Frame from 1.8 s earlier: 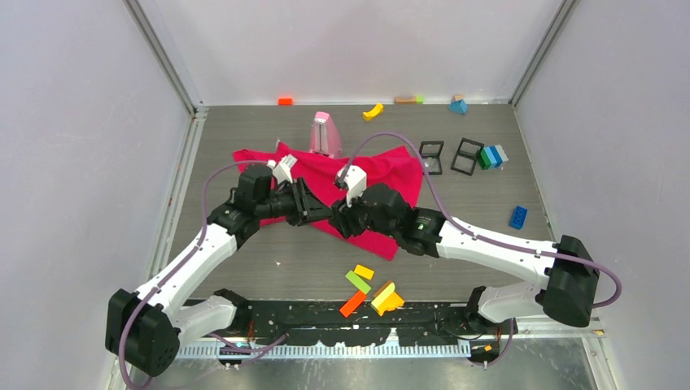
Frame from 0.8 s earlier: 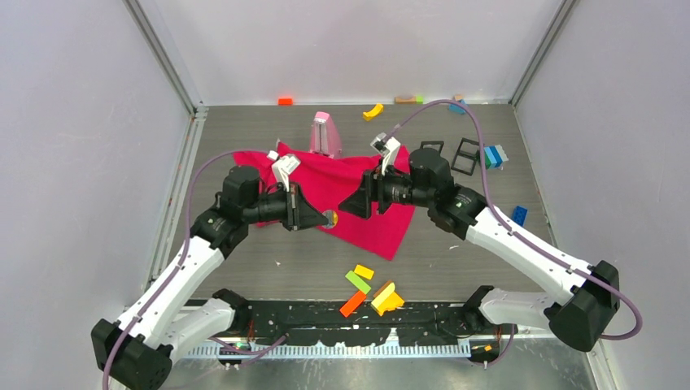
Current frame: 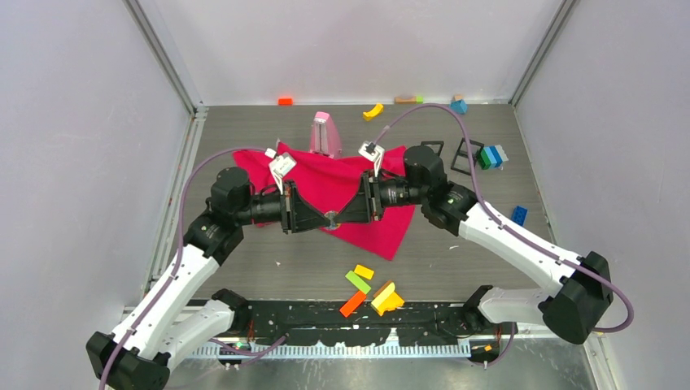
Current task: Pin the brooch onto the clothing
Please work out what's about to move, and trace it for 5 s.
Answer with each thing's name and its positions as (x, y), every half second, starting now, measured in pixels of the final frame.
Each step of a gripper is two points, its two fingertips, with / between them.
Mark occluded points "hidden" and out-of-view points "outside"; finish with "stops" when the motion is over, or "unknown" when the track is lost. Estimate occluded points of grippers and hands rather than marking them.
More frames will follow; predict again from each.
round white-backed brooch: (331, 220) (341, 207) (341, 208) (331, 216) (325, 217) (321, 215) (312, 208) (308, 204) (308, 202) (317, 203) (333, 209)
robot's left gripper: (330, 220)/(330, 220) (319, 210)/(333, 217) (316, 218)/(332, 202) (320, 221)/(328, 210) (324, 214)/(325, 212) (315, 210)/(316, 209) (304, 201)/(304, 201) (302, 198)/(302, 198) (302, 195)/(302, 195) (304, 201)/(308, 198) (314, 207)/(328, 214)
robot's right gripper: (336, 219)/(338, 216) (344, 210)/(344, 210) (344, 214)/(344, 214) (336, 216)/(336, 216) (332, 218)/(332, 218) (334, 224)/(345, 204) (336, 199)/(348, 193) (314, 206)/(317, 204) (313, 204)/(314, 204) (317, 199)/(317, 199) (347, 195)/(347, 195)

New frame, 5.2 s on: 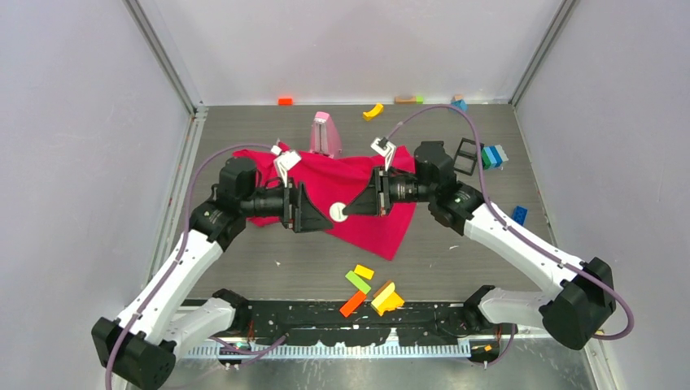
round white-backed brooch: (339, 211) (337, 224) (337, 225) (334, 218) (334, 216) (334, 213) (333, 212) (331, 212) (327, 206) (296, 164) (252, 142)
robot's left gripper: (324, 217)/(333, 223) (331, 225)/(333, 228) (334, 226)/(334, 226) (331, 218)/(331, 218) (331, 216)/(331, 216) (331, 214)/(331, 214) (330, 215)/(330, 215) (329, 215)/(329, 215) (330, 214)/(330, 214) (286, 158)/(286, 158) (246, 145)/(246, 145)
robot's right gripper: (345, 210)/(345, 210) (344, 222)/(344, 222) (343, 224)/(343, 224) (344, 215)/(348, 209) (339, 213)/(342, 209) (336, 216)/(337, 214) (335, 215)/(336, 215) (331, 217)/(332, 216) (333, 215)/(337, 211) (338, 212)/(351, 204) (288, 225)/(303, 214)

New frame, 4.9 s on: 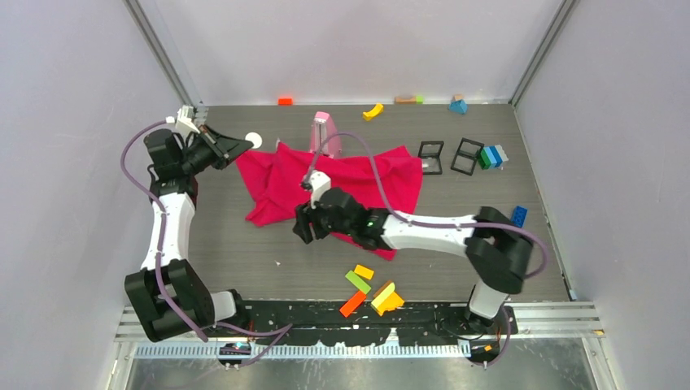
red garment: (340, 194) (340, 194) (339, 196) (339, 200) (340, 206) (345, 212) (345, 213) (346, 213) (349, 214) stops
round white-backed brooch: (253, 140) (244, 149) (241, 153) (242, 153) (246, 153) (273, 168) (262, 183) (264, 187) (276, 198) (288, 218) (289, 219)
robot's left gripper: (250, 143)/(250, 143) (239, 154)/(239, 154) (238, 155)/(238, 155) (238, 155)/(238, 155) (245, 155)/(245, 155) (271, 170)/(271, 170) (259, 185)/(259, 185) (258, 188)/(258, 188) (276, 201)/(277, 201) (287, 220)/(287, 219) (288, 220)/(288, 220)
robot's right gripper: (296, 228)/(311, 217) (272, 216)/(284, 204) (282, 206)/(282, 206) (308, 226)/(308, 226) (366, 242)/(381, 235) (339, 240)/(356, 228) (305, 226)/(316, 218) (295, 223)/(301, 219) (304, 215)/(304, 215) stops

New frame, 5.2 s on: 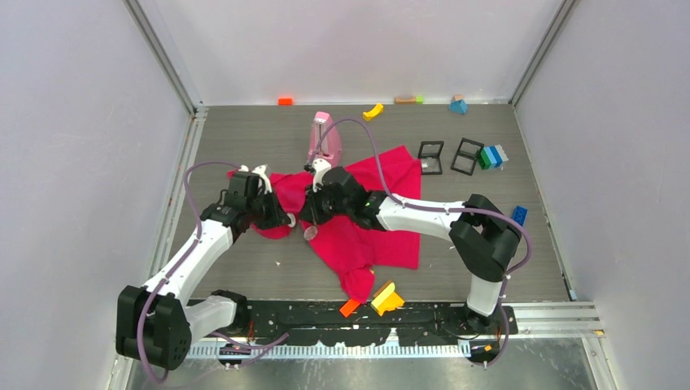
red garment: (351, 217) (351, 217) (351, 217) (351, 217) (352, 217) (352, 218) (353, 219) (357, 225) (362, 228) stops
round white-backed brooch: (290, 220) (291, 214) (292, 214) (293, 219) (294, 221) (295, 216) (297, 211) (304, 210) (315, 216) stops
round reddish brooch: (310, 233) (310, 235) (310, 235) (310, 235) (311, 238) (312, 238) (312, 237) (318, 239) (325, 246) stops
robot's left gripper: (289, 220)/(289, 220) (290, 215)/(291, 215) (291, 214)/(291, 214) (291, 219)/(291, 219) (292, 217)/(292, 217) (291, 215)/(292, 215) (294, 215)/(294, 215) (303, 210)/(303, 210) (315, 217)/(315, 218) stops
robot's right gripper: (300, 217)/(300, 217) (300, 221)/(300, 221) (301, 220)/(301, 220) (301, 220)/(301, 220) (299, 227)/(299, 227) (299, 229)/(299, 229) (301, 232)/(302, 231) (326, 218)/(337, 208) (328, 225)/(335, 210) (325, 228)/(329, 219) (321, 224)/(323, 221)

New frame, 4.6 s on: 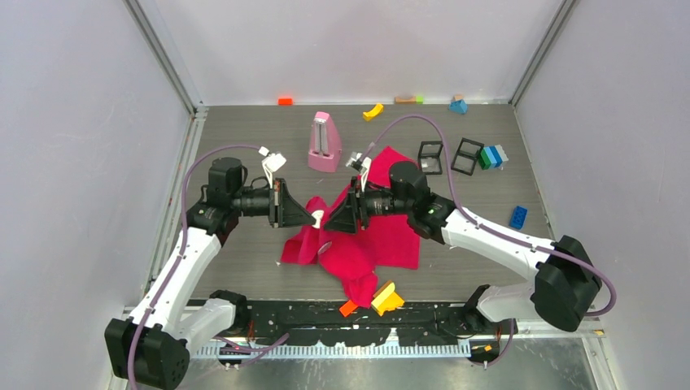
round white-backed brooch: (317, 219) (316, 217) (316, 216) (315, 213) (314, 209) (314, 208) (315, 211) (314, 217) (311, 261) (309, 277) (307, 276)
robot's left gripper: (316, 219)/(316, 219) (315, 219)/(315, 219) (314, 217)/(314, 218) (314, 216)/(314, 216) (313, 213)/(313, 213) (313, 211)/(313, 211) (313, 212)/(313, 212) (314, 219)/(314, 219) (280, 237)/(302, 229) (281, 265)/(302, 249) (277, 256)/(299, 241)
robot's right gripper: (324, 227)/(327, 219) (321, 224)/(322, 221) (318, 222)/(320, 220) (317, 220)/(319, 219) (318, 214)/(320, 214) (318, 211)/(321, 211) (321, 212)/(324, 212) (337, 198)/(347, 196) (375, 219)/(391, 219) (398, 240)/(420, 241) (398, 233)/(421, 234)

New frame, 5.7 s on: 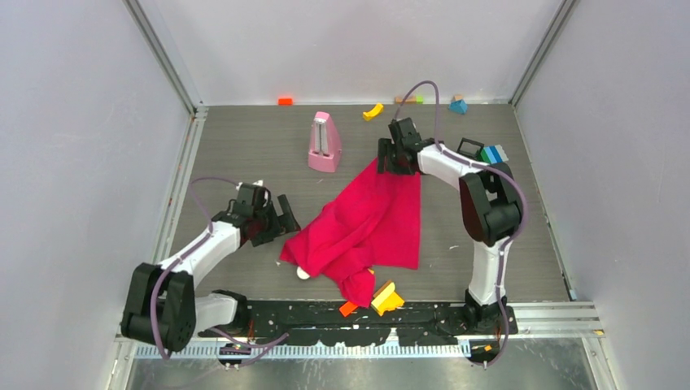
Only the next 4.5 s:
red garment: (362, 229) (362, 229) (362, 228) (354, 219) (346, 203) (329, 155) (313, 164) (315, 195) (317, 218) (317, 221)
round white-backed brooch: (303, 273) (304, 274) (304, 274) (299, 270) (286, 257) (242, 196) (219, 204) (241, 206) (256, 208) (256, 208)
round reddish brooch: hidden hidden hidden hidden hidden (270, 217) (253, 195) (260, 217) (264, 232) (264, 233)
robot's left gripper: (273, 238)/(298, 227) (288, 223)/(310, 218) (307, 228)/(313, 227) (291, 215)/(291, 215) (245, 179)/(245, 179) (164, 113)/(164, 113) (89, 107)/(89, 107) (222, 63)/(222, 63) (237, 109)/(269, 114) (214, 193)/(246, 182)
robot's right gripper: (381, 171)/(399, 172) (383, 156)/(400, 156) (382, 153)/(394, 153) (389, 160)/(389, 160) (410, 118)/(410, 118) (462, 79)/(462, 79) (531, 86)/(531, 86) (436, 67)/(436, 67) (382, 127)/(407, 126) (389, 130)/(415, 129)

